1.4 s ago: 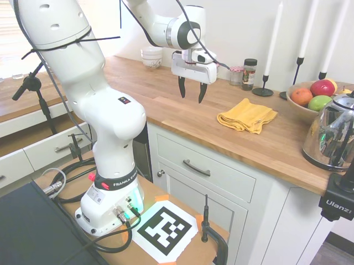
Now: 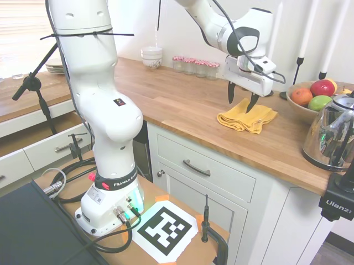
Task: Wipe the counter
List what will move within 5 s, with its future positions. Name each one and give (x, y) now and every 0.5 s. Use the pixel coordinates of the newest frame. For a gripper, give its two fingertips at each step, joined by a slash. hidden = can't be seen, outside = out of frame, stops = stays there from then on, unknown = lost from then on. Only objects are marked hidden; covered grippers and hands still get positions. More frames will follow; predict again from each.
yellow cloth: (247, 116) (247, 116) (247, 116) (246, 115) (245, 115) (242, 113) (228, 108) (200, 98) (179, 93) (173, 92) (200, 97)
gripper: (248, 111)/(233, 102) (255, 120)/(240, 110) (253, 122)/(239, 113) (253, 122)/(238, 113) (246, 119)/(238, 114) (242, 116)/(240, 115) (228, 109)/(226, 108) (200, 98)/(199, 97) (181, 93)/(180, 92) (171, 92)/(170, 91) (198, 96)/(196, 95)

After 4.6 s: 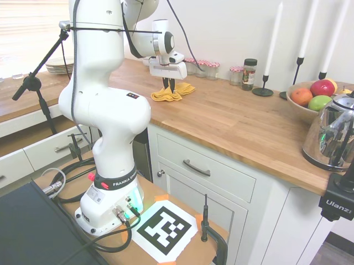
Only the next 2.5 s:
yellow cloth: (173, 92) (207, 98) (234, 105) (243, 110) (243, 113) (243, 116)
gripper: (173, 92)/(171, 92) (204, 97)/(203, 97) (234, 107)/(232, 106) (248, 113)/(247, 113) (249, 115)/(247, 114) (248, 120)/(239, 114)

